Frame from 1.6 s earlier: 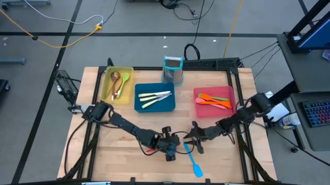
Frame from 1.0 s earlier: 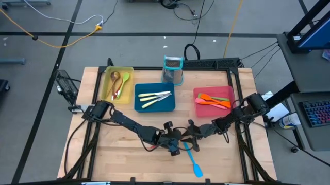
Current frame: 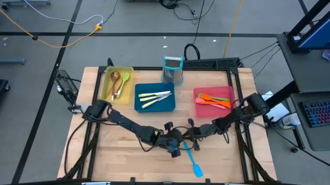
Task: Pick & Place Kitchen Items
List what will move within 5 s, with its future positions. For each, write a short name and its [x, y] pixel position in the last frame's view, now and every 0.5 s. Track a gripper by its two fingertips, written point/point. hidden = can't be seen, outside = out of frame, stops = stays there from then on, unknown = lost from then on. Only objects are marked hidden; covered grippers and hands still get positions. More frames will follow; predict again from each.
red spatula: [170, 140] [179, 124] [189, 112] [196, 105] [202, 95] [203, 95] [198, 110] [207, 109] [210, 107] [207, 109] [207, 108]
robot's left gripper: [183, 136]/[183, 139] [180, 134]/[181, 138] [177, 131]/[179, 134] [177, 131]/[179, 135] [177, 132]/[178, 135] [177, 132]/[178, 136] [178, 128]/[179, 132] [177, 130]/[179, 133] stops
robot's right gripper: [180, 138]/[180, 137] [186, 121]/[186, 121] [204, 115]/[205, 115] [207, 114]/[208, 113] [216, 101]/[217, 100] [214, 106]/[214, 105] [207, 116]/[207, 115] [224, 104]/[224, 103] [223, 109]/[223, 109] [215, 111]/[216, 109] [211, 111]/[212, 106]

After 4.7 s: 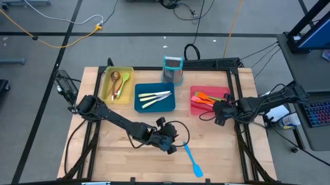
blue spatula: [193, 161] [193, 161] [193, 161] [193, 161] [194, 161] [194, 161] [198, 157] [201, 154] [201, 152] [200, 149] [200, 149]
robot's left gripper: [177, 131]/[179, 134] [177, 131]/[179, 134] [178, 138]/[177, 142] [181, 140]/[180, 144] [187, 147]/[184, 154] [189, 143]/[186, 150] [184, 146]/[183, 148] stops
robot's right gripper: [215, 110]/[217, 106] [203, 111]/[204, 107] [195, 121]/[195, 117] [199, 132]/[198, 128] [195, 139]/[194, 135] [194, 140]/[193, 136] [194, 140]/[193, 136] [194, 140]/[193, 136] [193, 138]/[193, 134] [200, 154]/[199, 150] [212, 151]/[212, 148]

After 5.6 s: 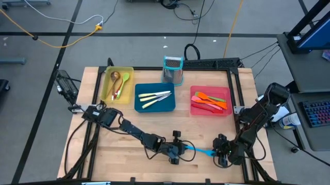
blue spatula: [200, 151] [200, 151] [200, 147] [202, 130] [205, 113] [208, 96] [208, 100] stops
robot's left gripper: [185, 145]/[184, 147] [185, 144]/[185, 146] [185, 142]/[185, 150] [178, 130]/[180, 138] [176, 130]/[177, 136] [176, 130]/[177, 136] [176, 130]/[177, 136] [176, 131]/[177, 136] [173, 131]/[174, 137] [159, 123]/[160, 130] [138, 114]/[140, 121]
robot's right gripper: [212, 157]/[213, 154] [211, 156]/[211, 155] [210, 149]/[210, 149] [209, 125]/[209, 124] [212, 105]/[212, 105] [216, 102]/[216, 102] [216, 105]/[216, 105] [211, 107]/[213, 104] [201, 101]/[202, 98] [196, 106]/[197, 102] [197, 109]/[198, 105]

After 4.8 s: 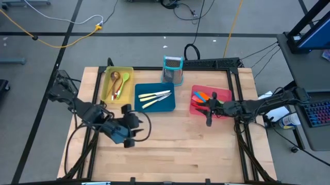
robot's left gripper: [145, 122]/[145, 129] [131, 107]/[133, 113] [138, 118]/[138, 124] [132, 111]/[130, 117] [129, 108]/[127, 114] [120, 107]/[119, 113] [121, 106]/[119, 113] [127, 110]/[126, 116] stops
robot's right gripper: [196, 107]/[197, 104] [196, 113]/[196, 109] [198, 124]/[197, 120] [198, 124]/[197, 120] [198, 124]/[197, 120] [198, 124]/[197, 120] [198, 124]/[197, 120] [198, 124]/[197, 120] [200, 123]/[198, 118] [207, 122]/[205, 118] [211, 118]/[210, 114]

